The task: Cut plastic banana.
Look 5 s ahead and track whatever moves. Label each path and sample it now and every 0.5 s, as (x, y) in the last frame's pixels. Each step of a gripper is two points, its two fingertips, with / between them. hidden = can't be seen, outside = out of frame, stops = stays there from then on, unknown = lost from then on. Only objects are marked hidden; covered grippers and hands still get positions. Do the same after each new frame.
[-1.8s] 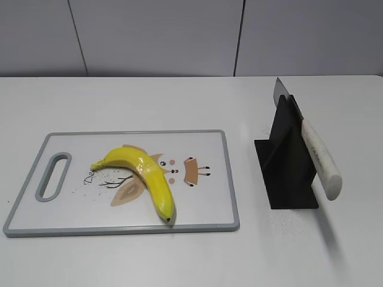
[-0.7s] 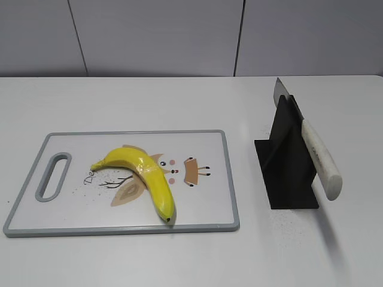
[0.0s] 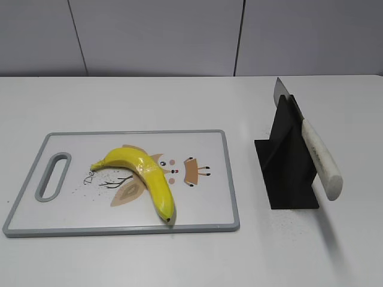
white-handled knife: (309, 138) (309, 138) (309, 138) (309, 138) (309, 138) (316, 134) (292, 108) (264, 79) (231, 64) (192, 93) (166, 113)
robot's left gripper: outside outside outside outside outside outside outside outside outside (73, 70)/(78, 107) (100, 110)/(101, 134)
robot's right gripper: outside outside (367, 144)/outside (322, 149)/(364, 150) (303, 181)/(334, 182) (315, 179)/(327, 179) (338, 129)/(351, 130) (309, 86)/(319, 82) (270, 93)/(275, 86) (228, 119)/(228, 112) (218, 121)/(217, 114)

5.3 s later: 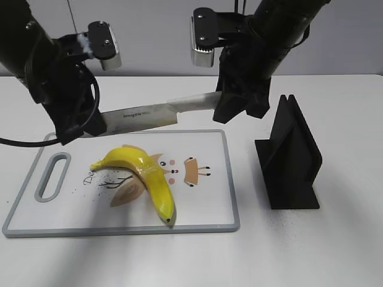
white-handled knife: (166, 114) (168, 132) (169, 156) (166, 119) (163, 93) (181, 84) (226, 71) (281, 59) (327, 83) (325, 101) (315, 119)
robot's left gripper: (103, 129)/(103, 131) (110, 161)/(110, 163) (115, 168)/(115, 169) (100, 130)/(100, 131) (93, 104)/(95, 115) (70, 55)/(89, 89) outside outside outside stops
robot's right gripper: (218, 120)/(218, 112) (217, 157)/(216, 150) (219, 173)/(218, 166) (222, 120)/(221, 112) (219, 106)/(218, 97) (230, 104)/(230, 96) (233, 74)/(241, 70) (273, 72)/(285, 72) (330, 116)/(344, 117) (328, 121)/(341, 122) (316, 145)/(328, 145)

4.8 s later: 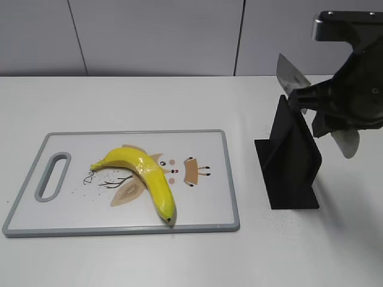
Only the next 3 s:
white-handled knife: (318, 106) (310, 139) stops
robot's right gripper: (319, 131)/(331, 131) (312, 162)/(328, 163) (312, 149)/(363, 144) outside outside stops

